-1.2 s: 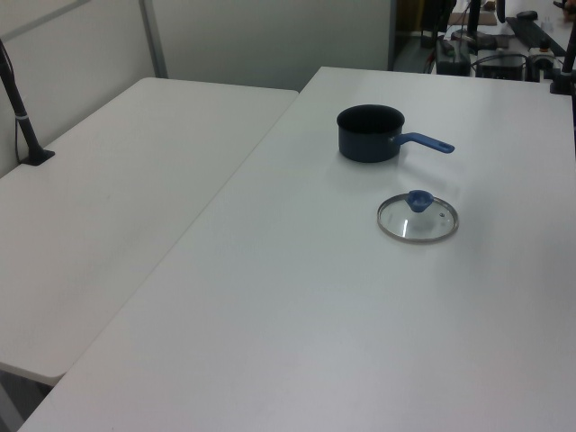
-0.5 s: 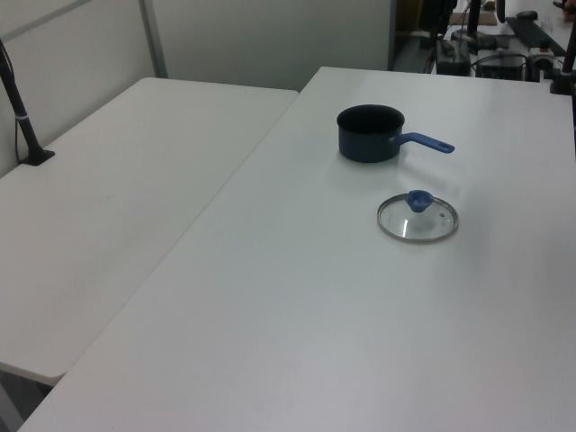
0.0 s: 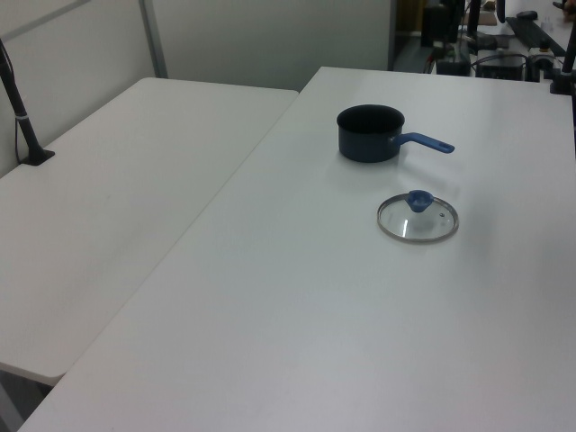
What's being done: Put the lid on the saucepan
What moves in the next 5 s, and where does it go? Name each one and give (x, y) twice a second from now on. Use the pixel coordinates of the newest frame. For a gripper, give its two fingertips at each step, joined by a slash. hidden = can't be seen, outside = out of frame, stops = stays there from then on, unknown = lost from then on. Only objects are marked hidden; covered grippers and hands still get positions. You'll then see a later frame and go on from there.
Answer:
glass lid with blue knob: (418, 216) (418, 216) (418, 216) (418, 216) (416, 217) (417, 208) (415, 158) (391, 103) (367, 107) (368, 117) (370, 117)
gripper: (452, 44)/(440, 59) (473, 97)/(465, 115) (456, 169)/(439, 190) (434, 188)/(412, 204) (424, 200)/(405, 213) (420, 198)/(406, 209) (418, 138)/(406, 149) (404, 84)/(386, 90) (378, 94)/(356, 97) (377, 104)/(356, 108) (378, 105)/(356, 110)

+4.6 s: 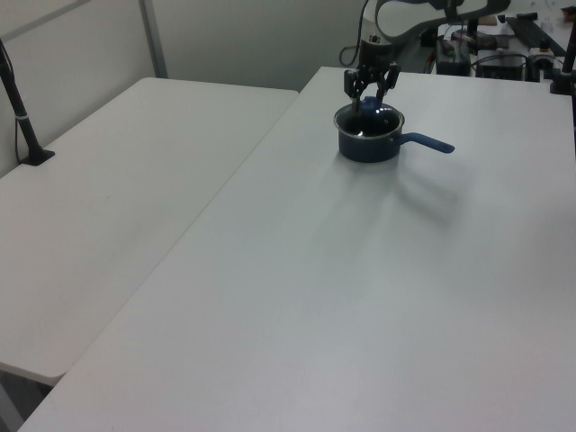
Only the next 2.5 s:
gripper: (377, 106)/(356, 110) (382, 104)/(355, 110) (386, 81)/(354, 85) (418, 38)/(384, 44) (440, 48)/(409, 59) (439, 47)/(419, 61)

